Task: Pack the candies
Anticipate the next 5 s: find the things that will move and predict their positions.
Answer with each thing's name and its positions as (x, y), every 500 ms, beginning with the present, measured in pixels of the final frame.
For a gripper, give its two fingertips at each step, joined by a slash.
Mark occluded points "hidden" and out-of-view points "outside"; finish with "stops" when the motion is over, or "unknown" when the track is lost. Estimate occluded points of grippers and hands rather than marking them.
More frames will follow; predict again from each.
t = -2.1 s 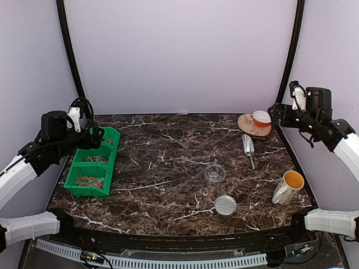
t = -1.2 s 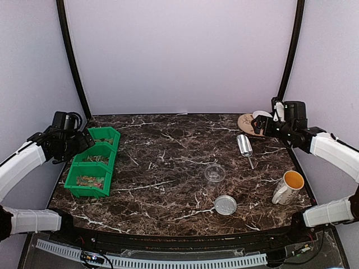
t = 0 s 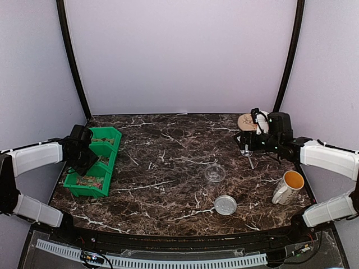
green three-compartment candy bin: (94, 162) (105, 158) (122, 149) (147, 142) (166, 142) (173, 143) (175, 144) stops
metal scoop: (245, 148) (245, 148) (245, 148) (245, 148) (245, 148) (245, 148) (245, 148) (245, 148) (246, 147) (242, 144) (223, 139)
robot's left gripper: (86, 170)/(94, 161) (91, 163)/(96, 158) (106, 151)/(111, 147) (130, 143)/(135, 139) (147, 142)/(153, 138) (160, 148)/(167, 141) (151, 138)/(165, 127) (116, 132)/(136, 122) (103, 136)/(123, 130) (99, 137)/(119, 136) (109, 136)/(129, 140)
robot's right gripper: (234, 137)/(251, 136) (232, 139)/(249, 138) (232, 141)/(250, 139) (239, 148)/(259, 148) (241, 151)/(259, 151) (241, 155)/(257, 155) (241, 163)/(255, 162) (246, 163)/(258, 163) (245, 160)/(251, 160) (246, 161)/(247, 161) (230, 146)/(231, 146)

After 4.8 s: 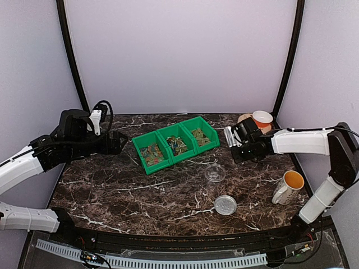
metal scoop: (232, 140) (205, 137) (190, 149) (175, 161) (166, 168) (165, 168) (166, 167) (168, 165) (170, 162) stops
robot's left gripper: (107, 137)/(127, 139) (116, 139)/(133, 144) (130, 145)/(141, 149) (141, 154)/(150, 157) (148, 160)/(154, 162) (152, 162)/(154, 163) (154, 163)/(154, 163) (152, 156)/(152, 156) stops
robot's right gripper: (236, 154)/(237, 154) (214, 151)/(215, 150) (195, 171)/(196, 169) (186, 175)/(186, 173) (185, 175)/(185, 174) (183, 175)/(184, 174) (182, 179)/(186, 168) (189, 181)/(199, 156) (189, 177)/(203, 150) (187, 179)/(199, 154) (186, 176)/(192, 161)

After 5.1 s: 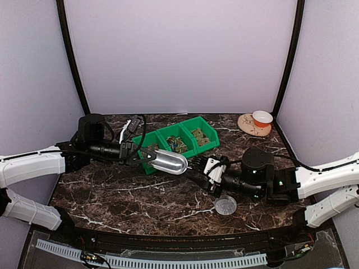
metal scoop: (172, 163) (172, 163) (173, 164) (173, 164) (172, 166) (172, 167) (172, 167) (171, 168) (171, 168) (172, 166) (178, 157)
robot's left gripper: (155, 157)/(155, 157) (156, 158)/(156, 158) (156, 159)/(156, 159) (156, 159)/(156, 159) (157, 161)/(157, 161) (157, 161)/(157, 161) (156, 162)/(157, 162) (156, 163)/(157, 163) (156, 162)/(157, 162) (155, 162)/(157, 162) (141, 138)/(151, 139)
robot's right gripper: (186, 176)/(192, 162) (184, 174)/(188, 165) (186, 173)/(187, 170) (186, 173)/(188, 168) (186, 171)/(187, 168) (186, 172)/(190, 162) (188, 177)/(191, 168) (187, 177)/(190, 170) (187, 175)/(188, 172) (187, 175)/(187, 172) (193, 165)/(194, 163)

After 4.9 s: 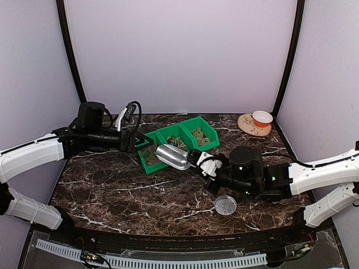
green three-compartment candy bin: (176, 145) (176, 145) (176, 145) (176, 145) (176, 146) (171, 144) (163, 154) (156, 161) (156, 161) stops
metal scoop: (176, 158) (189, 150) (195, 148) (199, 149) (200, 150) (193, 151) (182, 153) (170, 162) (164, 178) (157, 179) (148, 179)
robot's left gripper: (143, 141)/(152, 142) (124, 125)/(143, 128) (131, 130)/(147, 138) (143, 135)/(153, 142) (146, 140)/(151, 143) (145, 148)/(147, 148) (139, 162)/(140, 162) (132, 168)/(134, 169) stops
robot's right gripper: (191, 167)/(192, 165) (203, 158)/(204, 157) (204, 160)/(205, 159) (210, 159)/(212, 157) (210, 160)/(211, 159) (203, 161)/(204, 160) (193, 159)/(194, 158) (180, 166)/(181, 164) (178, 179)/(178, 177) (172, 181)/(173, 179) (160, 181)/(161, 180)

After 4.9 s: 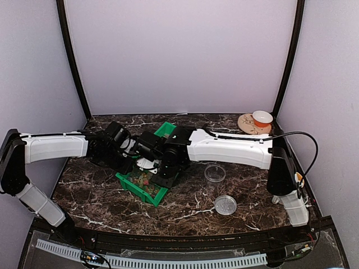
metal scoop: (149, 179) (145, 178) (145, 179) (146, 177) (151, 177) (163, 171) (180, 153) (203, 145) (223, 151) (225, 166) (224, 174)
robot's right gripper: (162, 181)/(163, 179) (155, 182)/(156, 180) (155, 184)/(156, 183) (157, 184)/(157, 182) (163, 184)/(164, 182) (176, 181)/(177, 179) (192, 166)/(193, 164) (212, 157)/(213, 156) (230, 164)/(231, 163) (232, 177)/(234, 176) (233, 184)/(235, 183)

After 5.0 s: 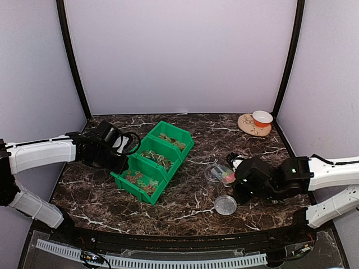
green three-compartment candy bin: (153, 162) (153, 162) (153, 161) (153, 161) (153, 161) (153, 160) (147, 160) (141, 159) stops
metal scoop: (224, 175) (223, 177) (222, 179) (222, 179) (221, 180) (217, 180) (204, 174) (192, 163) (185, 153) (168, 162) (151, 174)
clear plastic jar: (214, 177) (214, 177) (214, 178) (213, 180) (214, 182) (214, 185) (203, 180) (194, 172) (188, 169) stops
robot's left gripper: (126, 166)/(128, 167) (126, 166)/(128, 167) (126, 166)/(127, 166) (126, 166)/(127, 166) (126, 166)/(127, 166) (126, 165)/(127, 166) (122, 164)/(124, 165) (114, 163)/(116, 163) (114, 163)/(116, 164) stops
robot's right gripper: (233, 185)/(235, 184) (234, 187)/(235, 186) (235, 189)/(236, 188) (236, 186)/(237, 185) (233, 185)/(234, 184) (228, 185)/(230, 183) (214, 179)/(216, 177) (198, 166)/(200, 165) (195, 154)/(196, 153) (173, 163)/(174, 161) (162, 176)/(163, 174)

